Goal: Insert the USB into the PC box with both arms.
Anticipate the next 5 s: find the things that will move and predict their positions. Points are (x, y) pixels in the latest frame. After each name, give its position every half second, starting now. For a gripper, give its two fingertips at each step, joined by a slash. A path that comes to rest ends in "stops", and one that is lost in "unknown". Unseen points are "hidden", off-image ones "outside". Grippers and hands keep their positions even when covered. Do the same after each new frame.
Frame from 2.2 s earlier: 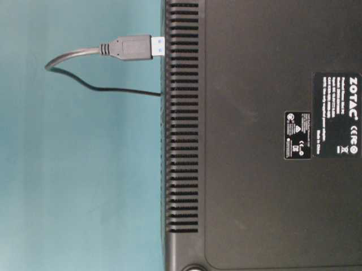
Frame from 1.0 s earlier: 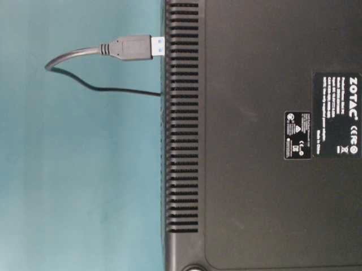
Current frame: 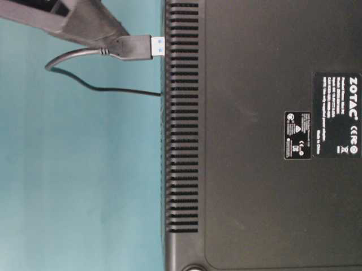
black USB cable plug: (135, 47) (135, 47) (135, 47) (133, 47) (112, 69) (108, 99) (125, 117) (132, 122) (133, 121) (140, 118) (140, 119)
black robot gripper: (119, 48)/(128, 39) (125, 49)/(130, 42) (131, 50)/(132, 45) (133, 51)/(132, 48) (111, 72)/(111, 69) (107, 102)/(107, 99) (124, 119)/(124, 116) (132, 124)/(131, 121) (134, 123)/(133, 120) (143, 119)/(141, 116) (143, 120)/(142, 117)

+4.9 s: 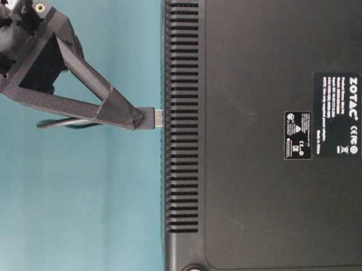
black robot gripper: (143, 120)/(141, 117) (145, 122)/(144, 119) (145, 122)/(145, 119) (142, 123)/(149, 115) (132, 116)/(138, 110) (124, 126)/(128, 119) (115, 136)/(119, 129) (113, 139)/(117, 131) (117, 137)/(121, 130) (119, 137)/(122, 130) (121, 136)/(124, 128)

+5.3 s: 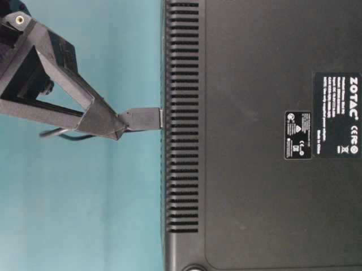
black robot gripper: (122, 134)/(125, 126) (123, 134)/(127, 126) (123, 134)/(127, 126) (123, 133)/(127, 126) (115, 132)/(122, 124) (102, 126)/(113, 117) (89, 103)/(98, 96) (76, 78)/(83, 71) (62, 43)/(68, 37) (45, 14)/(52, 7) (33, 3)/(38, 1)

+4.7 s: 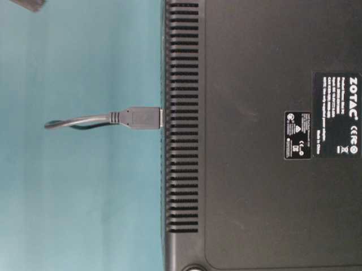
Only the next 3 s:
black robot gripper: (37, 8)/(45, 2) (30, 0)/(33, 0) outside outside outside outside outside

